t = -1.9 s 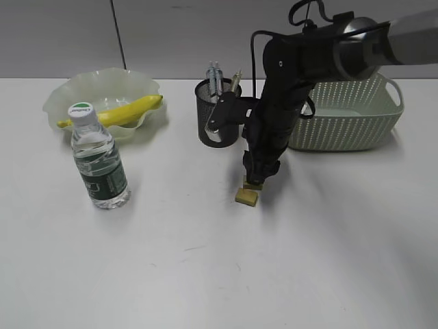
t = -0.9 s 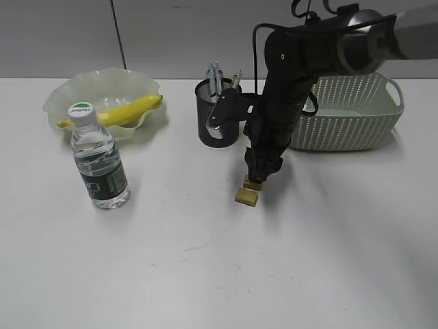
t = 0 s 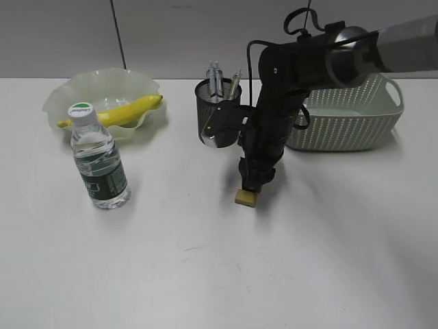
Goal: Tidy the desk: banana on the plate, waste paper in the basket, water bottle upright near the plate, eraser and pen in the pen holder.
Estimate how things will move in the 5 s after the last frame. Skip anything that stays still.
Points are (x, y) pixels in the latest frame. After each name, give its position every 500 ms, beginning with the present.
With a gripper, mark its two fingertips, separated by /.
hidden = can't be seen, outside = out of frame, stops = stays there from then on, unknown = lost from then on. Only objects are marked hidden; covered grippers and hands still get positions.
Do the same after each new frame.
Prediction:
robot's left gripper: outside outside outside outside outside outside outside outside outside outside (170, 133)/(195, 149)
robot's right gripper: (251, 189)/(256, 174) (252, 173)/(254, 168) (215, 70)/(219, 66) (212, 73)/(217, 68) (204, 90)/(223, 75) (205, 73)/(227, 50) (275, 89)/(304, 68) (400, 199)/(434, 167) outside outside outside

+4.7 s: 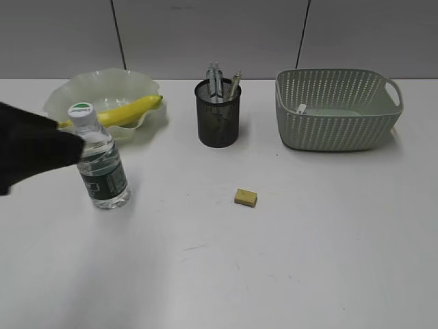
yellow eraser: (246, 197) (246, 197) (246, 197) (245, 197) (243, 197) (231, 145) (216, 76) hidden hidden hidden hidden
robot's left gripper: (56, 134)/(78, 149) (221, 131)/(249, 147) (232, 165)/(264, 172) (232, 182)/(262, 188) (234, 196)/(259, 204) (239, 172)/(256, 177) (210, 68)/(228, 73) (204, 75)/(220, 74) (209, 84)/(229, 82) (198, 76)/(226, 73) (149, 8)/(184, 9)

